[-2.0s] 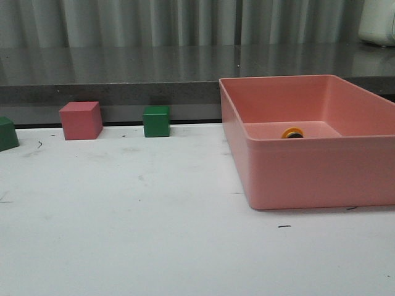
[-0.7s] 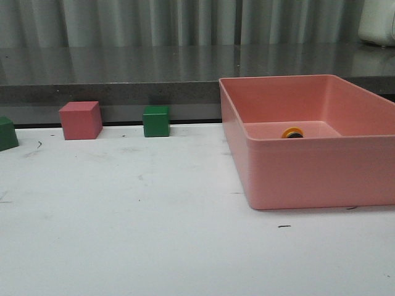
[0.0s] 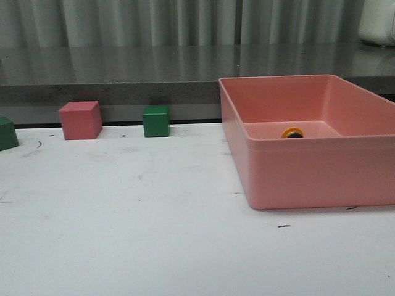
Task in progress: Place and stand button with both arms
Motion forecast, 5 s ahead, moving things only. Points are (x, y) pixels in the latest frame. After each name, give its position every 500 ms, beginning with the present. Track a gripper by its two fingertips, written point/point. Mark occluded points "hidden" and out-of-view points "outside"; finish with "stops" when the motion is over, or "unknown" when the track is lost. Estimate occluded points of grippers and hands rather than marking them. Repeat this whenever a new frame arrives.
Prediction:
yellow-capped push button: (297, 149) (297, 149) (297, 149) (297, 149) (297, 149) (297, 149) (300, 149) (306, 115) (313, 51) (204, 71) (133, 149)
robot's right gripper: outside outside outside outside (311, 68)/(357, 72) (281, 127)/(322, 131) (285, 153)/(308, 155) (291, 106)/(315, 108) (290, 56)/(317, 59) (139, 60)/(171, 64) (72, 158)/(106, 159)

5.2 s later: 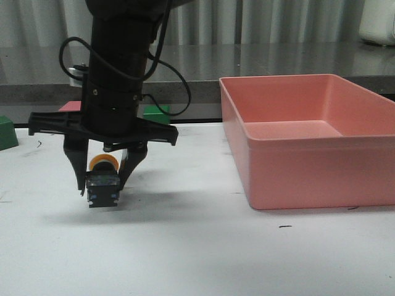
yellow-capped push button: (103, 181) (101, 188) (99, 191) stops
robot's left gripper: outside outside outside outside outside outside outside outside outside outside (25, 140)/(73, 133)
robot's right gripper: (84, 186)/(115, 187) (82, 196)/(112, 198) (65, 162)/(109, 165) (66, 82)/(66, 82) outside outside outside outside stops

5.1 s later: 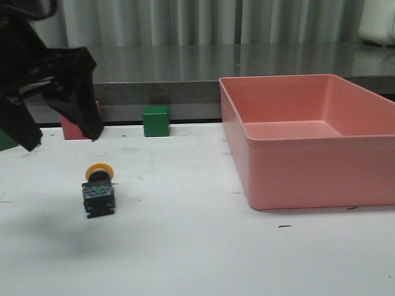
yellow-capped push button: (99, 191) (99, 191) (96, 183) (85, 147) (74, 110) (73, 126) (75, 154) (73, 173) (68, 181) stops
robot's left gripper: (42, 155)/(90, 148) (83, 196)/(128, 190) (89, 207)/(123, 203) (93, 172)/(117, 170) (71, 110)/(94, 112) (79, 136)/(99, 142) (88, 177)/(107, 184) (82, 188)/(103, 196) (70, 191)/(101, 203) (59, 130)/(92, 139) outside/(9, 34)

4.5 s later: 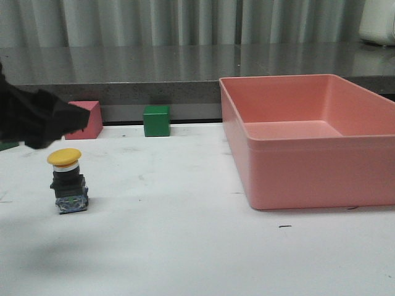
robot's left gripper: (59, 131)/(92, 141) outside/(11, 36) outside stops

